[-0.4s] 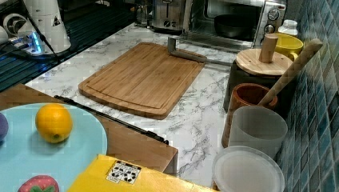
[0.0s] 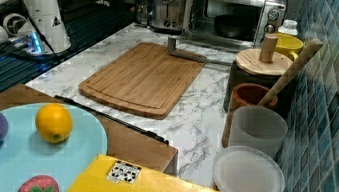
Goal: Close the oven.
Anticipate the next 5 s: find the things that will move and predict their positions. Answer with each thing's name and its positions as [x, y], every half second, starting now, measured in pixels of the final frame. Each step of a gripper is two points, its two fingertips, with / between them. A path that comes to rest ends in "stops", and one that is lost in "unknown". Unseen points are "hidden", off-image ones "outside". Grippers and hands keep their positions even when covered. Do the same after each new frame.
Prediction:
toaster oven door: [210, 49] [210, 49] [210, 49] [210, 49] [210, 49] [210, 49] [210, 49] [210, 48] [210, 48] [213, 38] [216, 29]
robot gripper: outside outside outside [186, 70]/[168, 56] [189, 63]/[173, 51] [192, 57]/[178, 45] [193, 53]/[181, 42] [191, 53]/[180, 43] [190, 54]/[179, 45] [202, 38]/[191, 31] [213, 22]/[203, 17]

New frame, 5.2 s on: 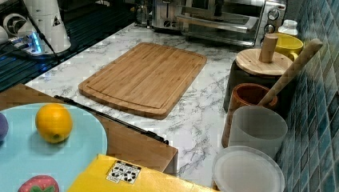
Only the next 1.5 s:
toaster oven door: [218, 25] [220, 23] [222, 21] [222, 20]

